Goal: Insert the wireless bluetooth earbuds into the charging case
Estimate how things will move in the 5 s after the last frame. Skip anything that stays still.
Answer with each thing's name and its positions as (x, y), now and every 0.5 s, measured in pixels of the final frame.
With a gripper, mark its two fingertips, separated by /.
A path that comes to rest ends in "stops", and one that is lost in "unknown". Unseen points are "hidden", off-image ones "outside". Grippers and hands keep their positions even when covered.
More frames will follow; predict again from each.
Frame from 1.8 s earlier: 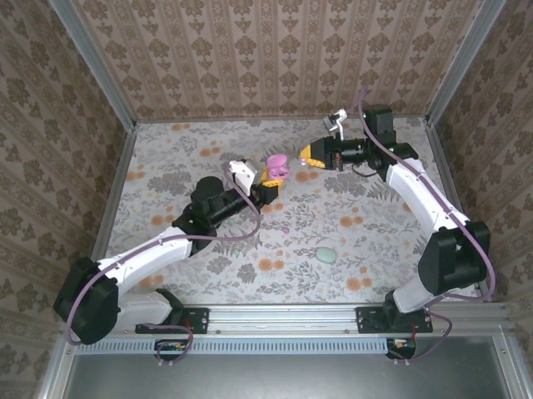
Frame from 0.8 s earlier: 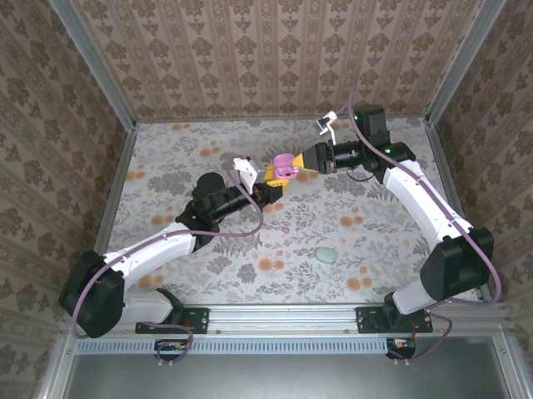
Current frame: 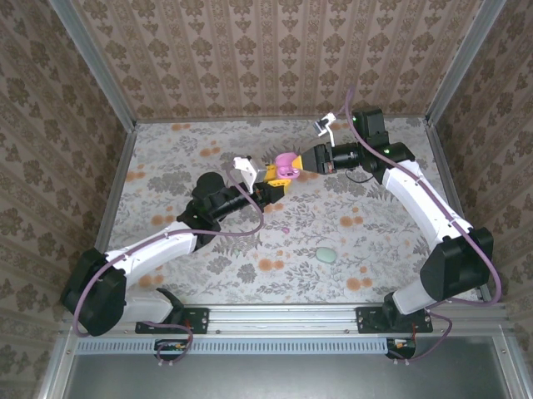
pink charging case: (287, 165) (287, 165) (287, 165) (285, 164) (280, 161) (272, 162) (265, 162) (261, 162) stops
pink earbud: (295, 171) (294, 171) (294, 170) (292, 169) (287, 166) (278, 167) (271, 168) (267, 167) stops
pink earbud: (286, 229) (286, 229) (286, 229) (286, 229) (286, 229) (286, 229) (286, 229) (286, 229) (287, 230) (292, 229) (298, 227)
robot's left gripper: (283, 172)/(289, 180) (283, 171)/(289, 179) (283, 171)/(289, 179) (283, 171)/(288, 179) (279, 168)/(285, 176) (269, 168)/(276, 176) (260, 168)/(267, 176) stops
robot's right gripper: (292, 165)/(294, 166) (292, 165)/(294, 166) (292, 164)/(295, 164) (293, 162)/(296, 163) (300, 154)/(304, 155) (311, 170)/(317, 173) (293, 213)/(300, 215) (284, 228)/(293, 229) (281, 230)/(292, 230) (290, 231)/(300, 229) (301, 222)/(310, 221)

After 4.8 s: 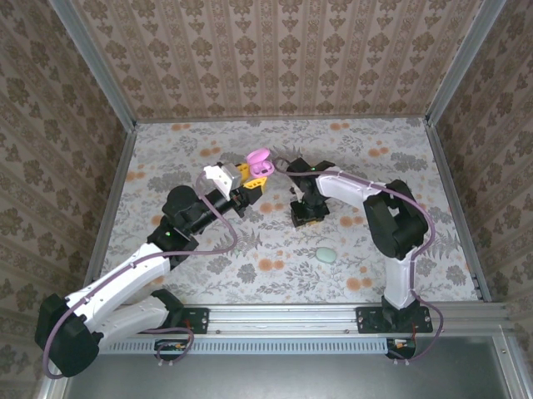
pink charging case: (260, 163) (261, 163) (261, 164) (261, 164) (262, 164) (262, 164) (263, 164) (263, 164) (263, 164) (267, 165) (272, 168)
pink earbud: (266, 168) (267, 168) (268, 169) (268, 169) (268, 169) (269, 169) (269, 169) (270, 170) (270, 170) (274, 171) (278, 173)
pink earbud: (298, 227) (298, 227) (297, 228) (297, 228) (297, 228) (298, 227) (301, 224) (305, 222) (305, 222) (308, 213) (312, 201)
robot's left gripper: (256, 169)/(264, 177) (257, 169)/(265, 177) (258, 169)/(265, 177) (258, 169)/(265, 177) (258, 170)/(266, 177) (259, 170)/(266, 177) (259, 170)/(266, 178) (260, 170)/(267, 177) (260, 170)/(267, 177) (260, 170)/(267, 178) (267, 173)/(274, 181)
robot's right gripper: (300, 225)/(310, 223) (295, 220)/(303, 221) (292, 225)/(300, 226) (290, 226)/(298, 226) (289, 226)/(297, 226) (291, 226)/(298, 226) (297, 222)/(303, 222) (298, 220)/(306, 220) (299, 219)/(307, 218) (301, 219)/(307, 219) (309, 201)/(315, 201)

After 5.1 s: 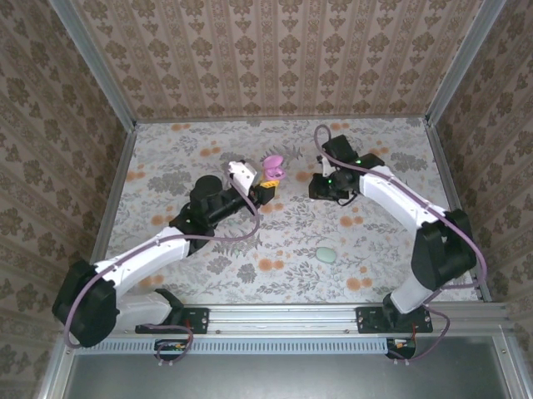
pink charging case: (273, 168) (287, 171) (296, 172) (301, 173) (301, 173) (301, 173) (301, 172) (301, 172) (302, 171) (304, 172) (307, 173)
pink earbud: (279, 173) (291, 175) (299, 177) hidden hidden hidden hidden hidden hidden hidden hidden
pink earbud: (312, 199) (312, 188) (311, 181) hidden hidden hidden hidden hidden hidden hidden hidden
robot's left gripper: (269, 174)/(276, 181) (281, 177)/(288, 184) (292, 180)/(298, 187) (295, 177)/(301, 185) (296, 177)/(302, 184) (296, 177)/(302, 185) (297, 175)/(303, 183) (297, 175)/(303, 183) (297, 175)/(303, 183) stops
robot's right gripper: (312, 195)/(318, 196) (315, 178)/(321, 178) (308, 174)/(314, 175) (302, 175)/(308, 175) (300, 174)/(306, 174) (298, 172)/(304, 173) (297, 171)/(304, 172) (296, 171)/(304, 172) (296, 170)/(303, 170) (294, 172)/(299, 172) (309, 159)/(317, 160)

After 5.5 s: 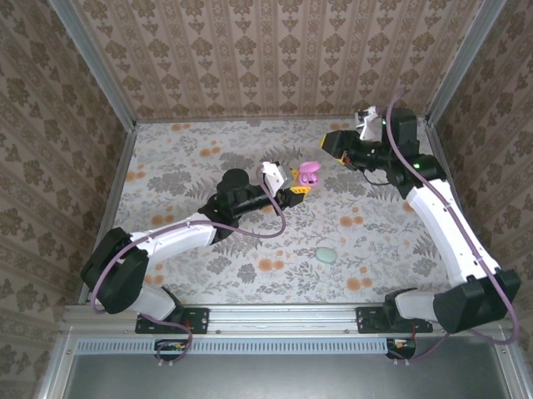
pink charging case: (309, 174) (308, 173) (305, 171) (300, 164) (296, 157) (296, 158) (296, 160) (302, 168) (307, 178) (302, 185) (301, 186)
robot's left gripper: (304, 178)/(309, 187) (303, 175)/(308, 185) (302, 173)/(307, 182) (291, 158)/(296, 166) (291, 158)/(297, 166) (292, 159)/(298, 167) (289, 157)/(300, 172) (278, 156)/(294, 173) (258, 161)/(277, 176) (249, 166)/(269, 180) (248, 167)/(268, 181)
robot's right gripper: (320, 143)/(329, 150) (309, 152)/(317, 160) (308, 162)/(316, 170) (306, 159)/(310, 170) (304, 150)/(305, 161) (298, 156)/(299, 165) (298, 160)/(299, 165) (308, 159)/(310, 164) (309, 180)/(312, 185) (302, 183)/(305, 187) (301, 184)/(308, 191)

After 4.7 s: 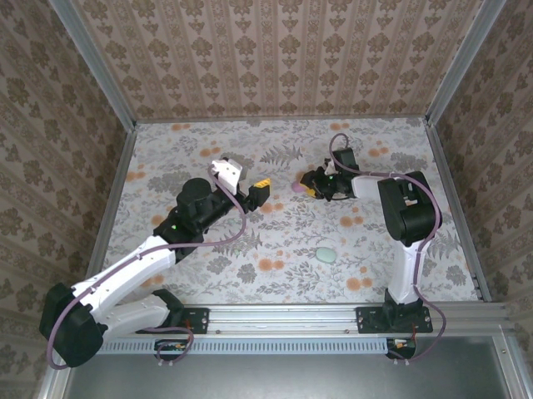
mint green charging case: (326, 254) (326, 254) (325, 255) (325, 256) (322, 259) hidden hidden hidden (306, 216) (298, 207) (292, 199)
robot's left gripper: (249, 166)/(268, 180) (248, 167)/(268, 181) (249, 169)/(269, 182) (254, 171)/(277, 186) (254, 168)/(277, 181) (250, 165)/(274, 176) (248, 164)/(272, 175) (243, 165)/(266, 172) (263, 173)/(279, 182) (274, 188)/(287, 198) (283, 191)/(291, 200)
robot's right gripper: (300, 184)/(305, 189) (303, 186)/(311, 194) (315, 203)/(330, 212) (315, 241)/(332, 247) (313, 256)/(331, 256) (315, 264)/(333, 259) (315, 265)/(330, 260) (311, 249)/(322, 244) (299, 218)/(306, 207) (287, 210)/(294, 198) (284, 207)/(290, 196)

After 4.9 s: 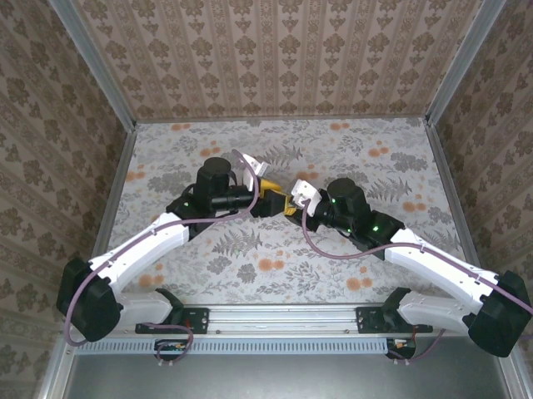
mint green charging case: (292, 201) (290, 192) (287, 183) (285, 174) (285, 174) (285, 174) (286, 171) (286, 174) (286, 185) stops
robot's left gripper: (281, 190)/(291, 199) (285, 194)/(289, 198) (279, 180)/(283, 181) (281, 173)/(284, 173) (282, 174)/(285, 174) (282, 174)/(285, 174) (281, 174)/(285, 174) (260, 174)/(273, 192) (274, 180)/(281, 200) (280, 181)/(285, 199) (282, 182)/(286, 197)
robot's right gripper: (284, 208)/(291, 196) (283, 204)/(289, 192) (288, 198)/(300, 179) (288, 190)/(298, 170) (284, 182)/(291, 165) (283, 182)/(290, 166) (284, 181)/(289, 169) (289, 184)/(290, 174) (290, 192)/(290, 182) stops

